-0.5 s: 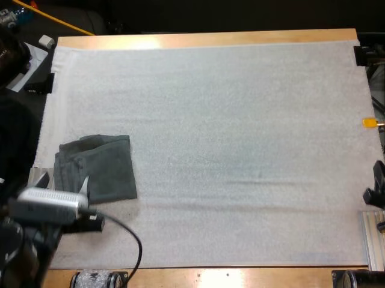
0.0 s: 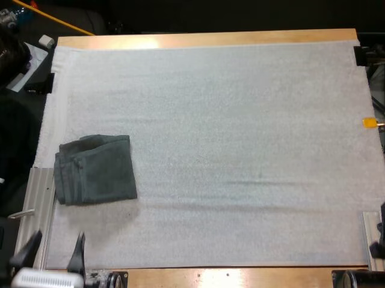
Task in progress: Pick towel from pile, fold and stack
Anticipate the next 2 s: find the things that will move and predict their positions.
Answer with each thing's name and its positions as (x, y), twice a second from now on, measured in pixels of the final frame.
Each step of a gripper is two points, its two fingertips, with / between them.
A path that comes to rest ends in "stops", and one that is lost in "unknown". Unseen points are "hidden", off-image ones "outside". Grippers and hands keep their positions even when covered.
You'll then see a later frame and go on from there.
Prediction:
left gripper: (40, 230)/(82, 232) (48, 256)/(88, 259) (49, 254)/(90, 258) (58, 223)/(96, 226) (63, 203)/(100, 207)
right gripper: (384, 202)/(384, 202) (382, 227)/(384, 227) (380, 230)/(384, 230) (370, 208)/(384, 207) (364, 194)/(384, 194)

